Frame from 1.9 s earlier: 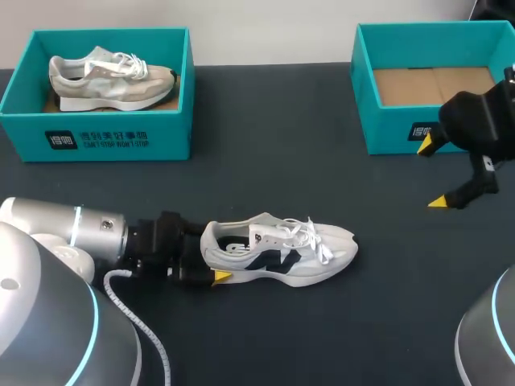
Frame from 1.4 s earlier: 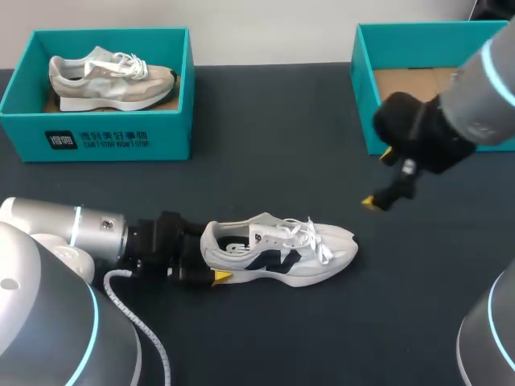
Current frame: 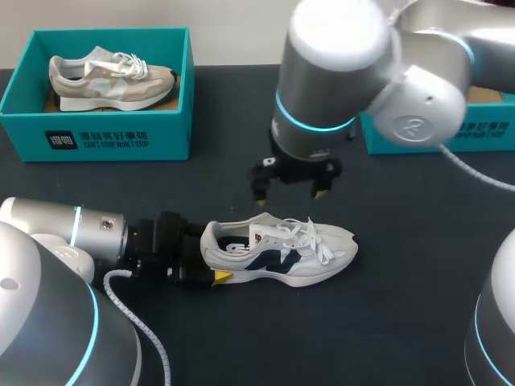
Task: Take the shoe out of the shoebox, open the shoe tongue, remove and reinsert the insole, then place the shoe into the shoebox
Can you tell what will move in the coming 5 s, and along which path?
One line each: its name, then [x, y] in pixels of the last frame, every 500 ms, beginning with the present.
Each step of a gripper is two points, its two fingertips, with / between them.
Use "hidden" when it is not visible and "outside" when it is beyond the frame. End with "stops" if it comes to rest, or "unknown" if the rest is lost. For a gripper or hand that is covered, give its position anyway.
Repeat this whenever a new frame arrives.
robot's right gripper: [265, 205]/[311, 198] [232, 233]/[278, 228] [226, 242]/[271, 237] [239, 242]/[284, 238] [246, 240]/[289, 233] [244, 254]/[285, 243] [260, 252]/[298, 236] [275, 241]/[299, 229] [294, 228]/[305, 223] [316, 220]/[317, 220] [337, 229]/[339, 228]

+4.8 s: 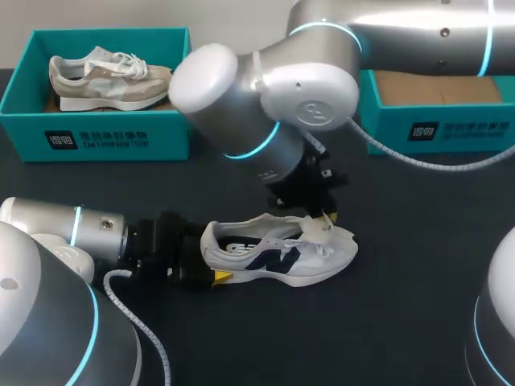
robot's right gripper: [332, 223]/[333, 223] [335, 239]/[354, 236] [308, 224]/[349, 217] [266, 204]/[310, 186] [242, 220]/[266, 200] [253, 213]/[253, 213] [261, 226]/[261, 226] [255, 241]/[255, 241] [250, 243]/[250, 243] [256, 242]/[256, 242] [249, 253]/[253, 237]

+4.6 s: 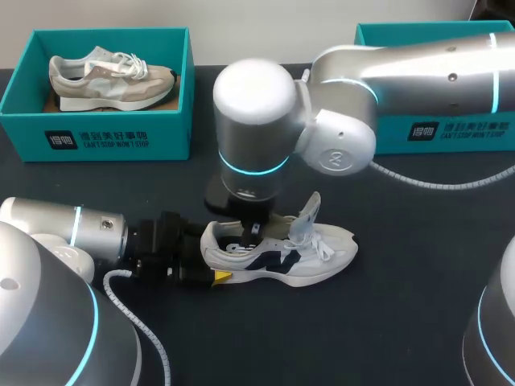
black insole: [278, 255] [278, 254] [278, 254] [278, 253] [280, 249] [277, 243] [269, 237] [258, 232] stops
robot's right gripper: [254, 243]/[255, 241] [250, 255]/[254, 239] [253, 254]/[253, 253] [254, 248]/[254, 248] [267, 235]/[267, 235] [269, 227]/[269, 227] [256, 216]/[256, 215] [237, 213]/[237, 213] [236, 218]/[238, 199] [240, 218]/[242, 193] [237, 225]/[236, 206]

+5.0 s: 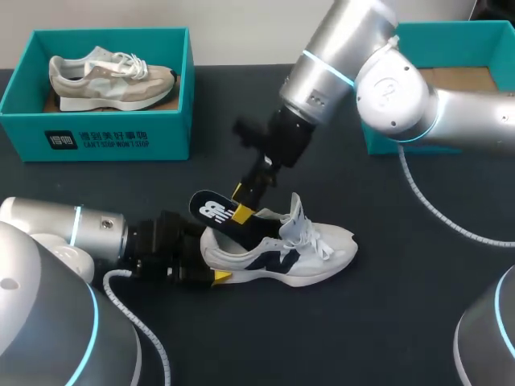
black insole: [256, 232] [256, 232] [248, 220] [241, 209] [233, 197] [229, 182] [224, 166] [233, 151] [245, 135] [255, 140] [264, 159]
robot's right gripper: [237, 225]/[236, 206] [229, 238]/[228, 226] [229, 234]/[228, 232] [212, 208]/[212, 207] [204, 191]/[204, 191] [187, 153]/[188, 153] [192, 139]/[193, 139] [199, 135]/[199, 134] [218, 98]/[219, 98] [231, 99]/[231, 100] [238, 117]/[239, 117]

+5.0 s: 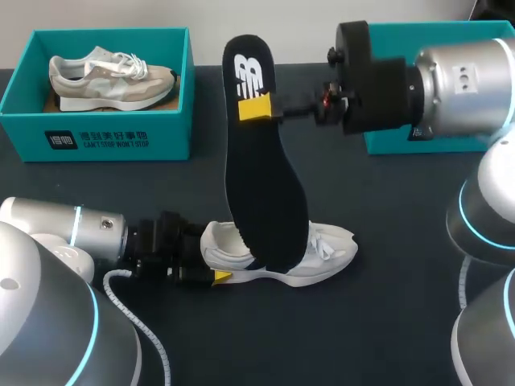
black insole: [264, 159] [268, 159] [273, 159] [278, 155] stops
robot's left gripper: [227, 244]/[229, 277] [227, 244]/[229, 277] [227, 244]/[229, 277] [227, 244]/[229, 277] [227, 244]/[229, 277] [215, 239]/[217, 274] [211, 234]/[211, 268] [207, 227]/[208, 259] [208, 223]/[210, 256] [210, 225]/[209, 258] [214, 222]/[206, 256]
robot's right gripper: [238, 117]/[239, 117] [247, 129]/[247, 129] [250, 130]/[250, 131] [254, 116]/[254, 116] stops

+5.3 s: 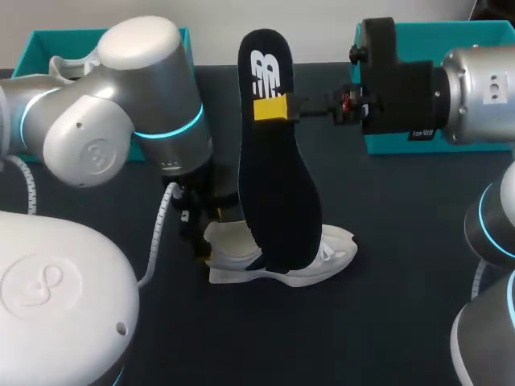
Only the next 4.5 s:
white sneaker with black logo: [278, 251] [278, 251] [278, 251] [278, 251] [278, 251] [278, 251] [268, 237] [258, 220] [261, 217] [270, 221]
robot's left gripper: [214, 224]/[209, 261] [215, 224]/[210, 261] [231, 197]/[230, 235] [254, 199]/[256, 235] [270, 212]/[272, 243] [274, 230]/[274, 237] [269, 226]/[269, 227] [261, 211]/[260, 211] [264, 212]/[263, 212] [282, 219]/[280, 219]

